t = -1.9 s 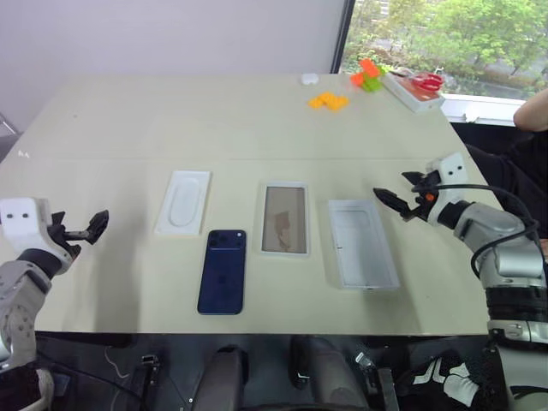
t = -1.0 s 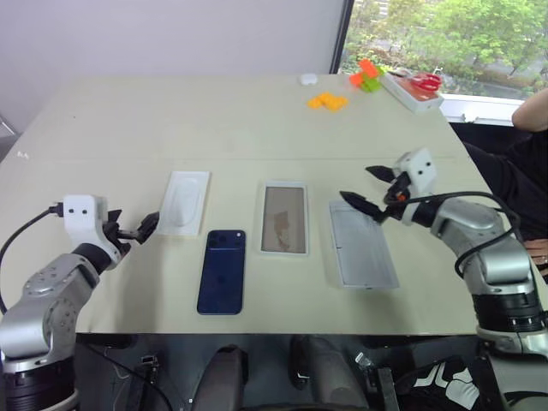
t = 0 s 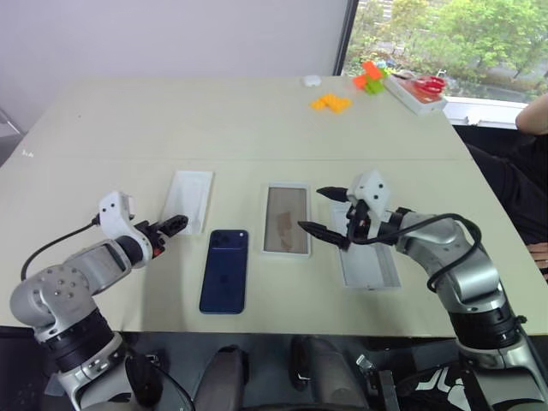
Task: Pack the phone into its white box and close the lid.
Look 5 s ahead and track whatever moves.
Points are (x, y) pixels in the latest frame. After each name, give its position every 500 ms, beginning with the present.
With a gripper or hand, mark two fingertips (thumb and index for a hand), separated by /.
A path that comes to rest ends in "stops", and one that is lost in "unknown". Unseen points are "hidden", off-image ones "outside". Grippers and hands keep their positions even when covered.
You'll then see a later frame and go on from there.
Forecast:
white moulded insert tray: (187, 202) (188, 199) (211, 176) (251, 176) (282, 211) (286, 208) (288, 212) (287, 217) stops
left gripper: (188, 218)/(169, 226) (173, 226)/(171, 229) (193, 210)/(190, 214) (234, 205)/(232, 209) (264, 235)/(261, 239) (268, 231)/(266, 235) (270, 233)/(268, 238) (279, 224)/(261, 239) (253, 222)/(232, 237) (206, 252)/(179, 236) (203, 265)/(176, 239)
right gripper: (298, 223)/(316, 190) (291, 227)/(310, 192) (287, 229)/(304, 192) (293, 225)/(310, 190) (296, 224)/(313, 189) (298, 223)/(316, 188) (301, 221)/(319, 188) (301, 221)/(320, 187) (301, 221)/(320, 188) (296, 221)/(301, 212) (292, 222)/(294, 220)

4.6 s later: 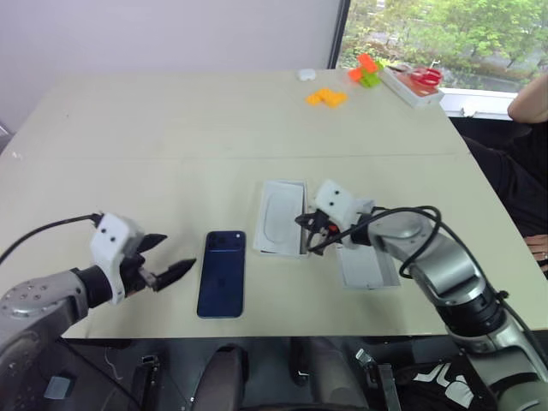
white moulded insert tray: (280, 218) (285, 217) (290, 216) (295, 215) stops
white box base: (284, 219) (288, 218) (292, 217) (296, 217) stops
left gripper: (196, 259)/(168, 236) (205, 266)/(178, 240) (214, 273)/(188, 243) (221, 278)/(196, 246) (221, 277)/(196, 244) (221, 275)/(195, 243) (220, 274)/(194, 241) (215, 268)/(189, 237) (204, 261)/(184, 250) (207, 275)/(199, 281) (221, 277)/(203, 283)
right gripper: (295, 221)/(296, 218) (291, 223)/(293, 220) (288, 225)/(290, 222) (286, 226)/(288, 223) (288, 221)/(290, 218) (290, 216)/(292, 213) (286, 217)/(287, 214) (277, 215)/(279, 213) (271, 223)/(272, 220) (254, 257)/(256, 254) (247, 264)/(247, 261)

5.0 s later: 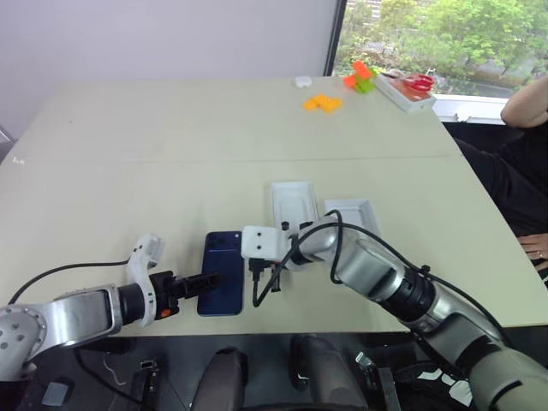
white moulded insert tray: (297, 215) (297, 215) (297, 215) (297, 215) (297, 215) (297, 215) (297, 215) (293, 229) (291, 234) stops
dark blue phone: (222, 273) (221, 274) (221, 274) (223, 272) (220, 269) (216, 241) (220, 241) (219, 243) (247, 236) (283, 227) (290, 235)
white box base: (297, 217) (297, 217) (297, 217) (297, 217) (297, 217) (297, 217) (297, 217) (293, 231) (291, 237) stops
left gripper: (221, 277)/(203, 283) (229, 272)/(210, 280) (236, 266)/(218, 276) (227, 268)/(222, 273) (216, 266)/(212, 271) (214, 241)/(211, 246) (220, 241)/(217, 245) (218, 243)/(215, 247) (246, 235)/(243, 239) (282, 225)/(278, 229) (291, 232)/(287, 235)
right gripper: (247, 264)/(247, 261) (243, 264)/(244, 262) (240, 265)/(241, 262) (240, 265)/(241, 262) (246, 246)/(247, 243) (288, 222)/(289, 219) (294, 237)/(295, 235) (283, 254)/(285, 252) (303, 244)/(305, 242) (330, 228)/(331, 225) (333, 230)/(335, 228)
human hand: (528, 235)/(517, 239) (528, 235)/(517, 239) (528, 235)/(517, 239) (528, 235)/(517, 239) (530, 235)/(520, 240) (531, 235)/(521, 240) (531, 162)/(516, 173) outside outside outside outside

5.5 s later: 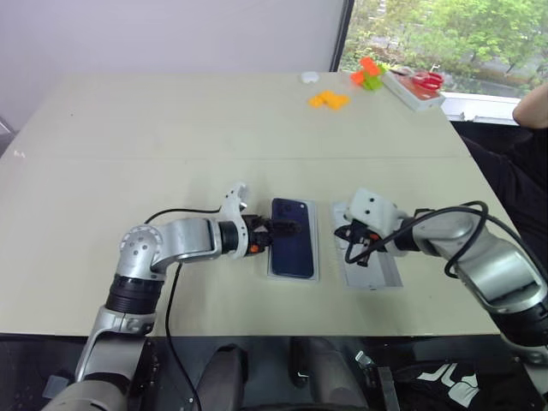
dark blue phone: (292, 238) (292, 238) (292, 238) (292, 238) (292, 238) (301, 239) stops
white box base: (292, 239) (292, 239) (292, 239) (292, 239) (292, 239) (301, 241) (309, 241) stops
white box lid with phone picture: (365, 245) (365, 245) (365, 245) (365, 245) (365, 245) (369, 244) (372, 244) (370, 243) (370, 243) (373, 237) (380, 223)
left gripper: (302, 227)/(278, 235) (269, 217)/(244, 227) (226, 206)/(203, 216) (221, 241)/(219, 239) (247, 247)/(245, 245) (278, 258)/(277, 255) (286, 258)/(284, 255) (272, 253)/(271, 251) (268, 259)/(266, 256) (270, 263)/(268, 260) (273, 260)/(271, 258)
right gripper: (334, 234)/(336, 231) (326, 234)/(327, 232) (318, 231)/(320, 228) (324, 235)/(325, 233) (322, 235)/(324, 233) (326, 242)/(328, 240) (334, 243)/(336, 241) (337, 232)/(339, 230) (342, 250)/(355, 239) (346, 256)/(360, 245) (363, 245)/(366, 237)

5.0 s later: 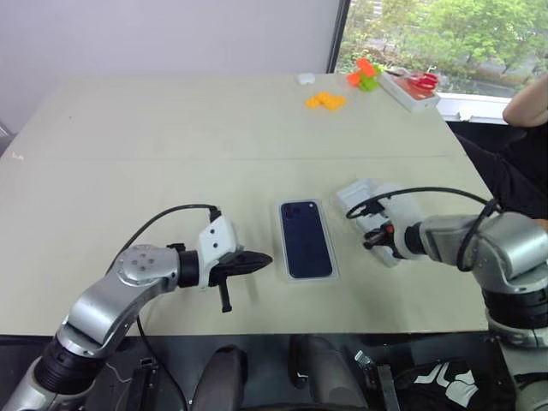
white box lid with phone picture: (380, 223) (262, 182) (241, 229) (251, 231) (289, 238) (293, 239) (295, 239) (304, 238) stops
left gripper: (273, 260)/(271, 258) (222, 220)/(220, 218) (206, 213)/(205, 211) (237, 223)/(235, 221) (279, 231)/(277, 229) (226, 223)/(224, 220) (262, 253)/(260, 250) (277, 247)/(275, 244) (279, 248)/(277, 246) (269, 227)/(267, 224) (278, 217)/(277, 214)
right gripper: (363, 245)/(366, 237) (259, 202)/(264, 205) (228, 227)/(233, 231) (274, 198)/(280, 204) (307, 195)/(311, 199) (330, 210)/(331, 207) (322, 226)/(324, 223) (327, 231)/(329, 229) (328, 234)/(330, 231) (332, 250)/(334, 247) (323, 280)/(324, 277)
human hand: (526, 218)/(510, 223) (521, 216)/(505, 220) (518, 213)/(501, 218) (518, 214)/(501, 220) (516, 211)/(498, 217) (519, 214)/(502, 219) stops

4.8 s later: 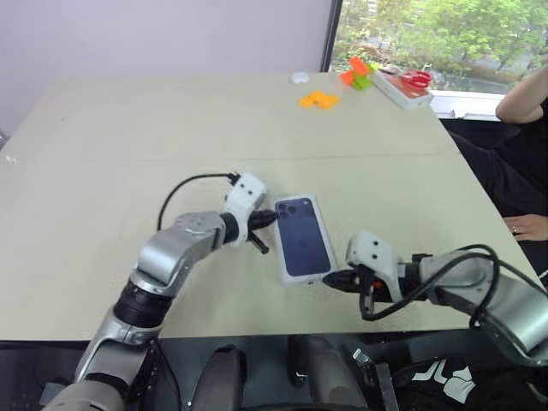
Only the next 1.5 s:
right gripper: (322, 281)/(324, 278) (323, 278)/(325, 275) (325, 274)/(327, 272) (325, 261)/(326, 259)

